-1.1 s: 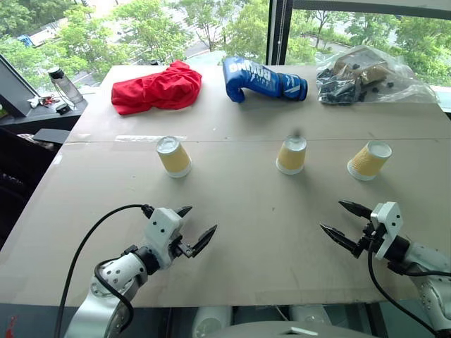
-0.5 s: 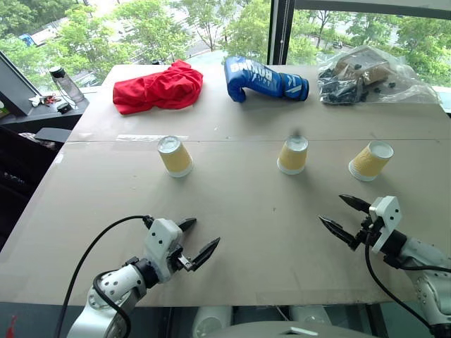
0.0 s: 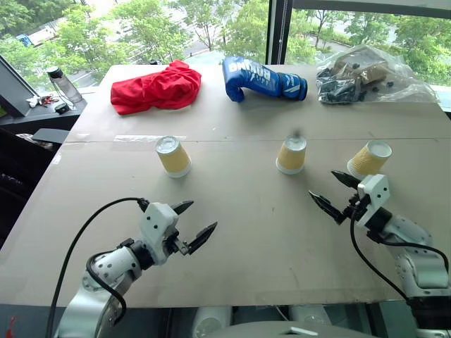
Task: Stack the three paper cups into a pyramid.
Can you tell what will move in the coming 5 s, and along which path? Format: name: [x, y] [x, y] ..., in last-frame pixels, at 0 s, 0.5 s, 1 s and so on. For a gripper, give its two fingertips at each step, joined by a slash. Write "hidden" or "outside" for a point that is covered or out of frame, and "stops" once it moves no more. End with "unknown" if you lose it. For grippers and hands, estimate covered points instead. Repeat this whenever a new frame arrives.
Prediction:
yellow paper cup: [291, 155] [288, 154] [285, 153] [276, 156] [267, 160] [259, 164] [259, 164] [259, 164] [258, 164] [255, 164] [253, 165]
yellow paper cup: [369, 161] [367, 159] [365, 157] [364, 156] [364, 156] [364, 156] [363, 156] [346, 153] [297, 156] [285, 161] [287, 162]
left gripper: [194, 201]/[217, 222] [200, 181]/[221, 207] [207, 166]/[224, 196] [220, 159]/[235, 192] [240, 154]/[254, 189] [260, 149]/[273, 187] [257, 150]/[272, 186] [247, 156]/[263, 188] [224, 162]/[243, 189] [217, 161]/[238, 188] [215, 160]/[237, 186]
right gripper: [331, 170]/[309, 190] [312, 149]/[289, 163] [297, 136]/[275, 147] [315, 134]/[290, 145] [354, 132]/[323, 142] [394, 129]/[357, 139] [382, 137]/[353, 140] [357, 134]/[333, 140] [302, 135]/[281, 147] [290, 141]/[269, 155] [293, 140]/[271, 160]

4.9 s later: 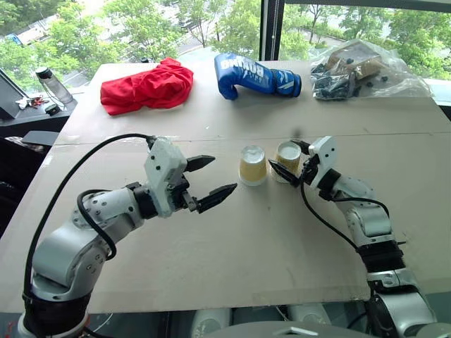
yellow paper cup: [166, 158] [169, 157] [173, 155] [173, 155] [173, 155] [175, 155] [205, 127] [261, 107] [279, 131] [278, 139] [277, 139]
left gripper: [216, 158]/[237, 184] [210, 168]/[233, 193] [187, 166]/[216, 181] [150, 154]/[184, 159] [154, 146]/[187, 149] [159, 145]/[183, 146] [193, 114]/[215, 119] [259, 91]/[274, 103] [280, 116]/[293, 132] [277, 122]/[291, 141] [268, 120]/[288, 150]
right gripper: [290, 140]/[268, 159] [303, 141]/[282, 164] [309, 165]/[294, 194] [314, 164]/[302, 201] [312, 159]/[299, 196] [310, 158]/[297, 196] [321, 154]/[306, 190] [338, 151]/[320, 184] [341, 152]/[321, 183] [341, 150]/[321, 182] [341, 155]/[321, 186]

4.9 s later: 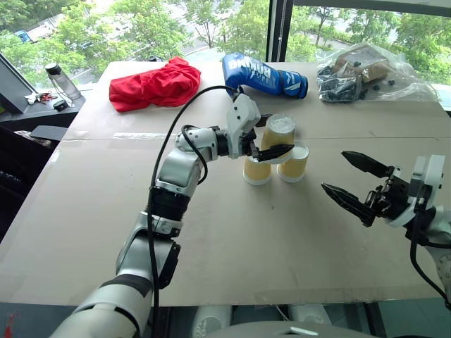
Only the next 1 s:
left gripper: [275, 115]/[295, 146] [242, 140]/[261, 165] [210, 165]/[228, 185]
right gripper: [341, 152]/[321, 184] [340, 164]/[322, 195] [338, 177]/[322, 206]

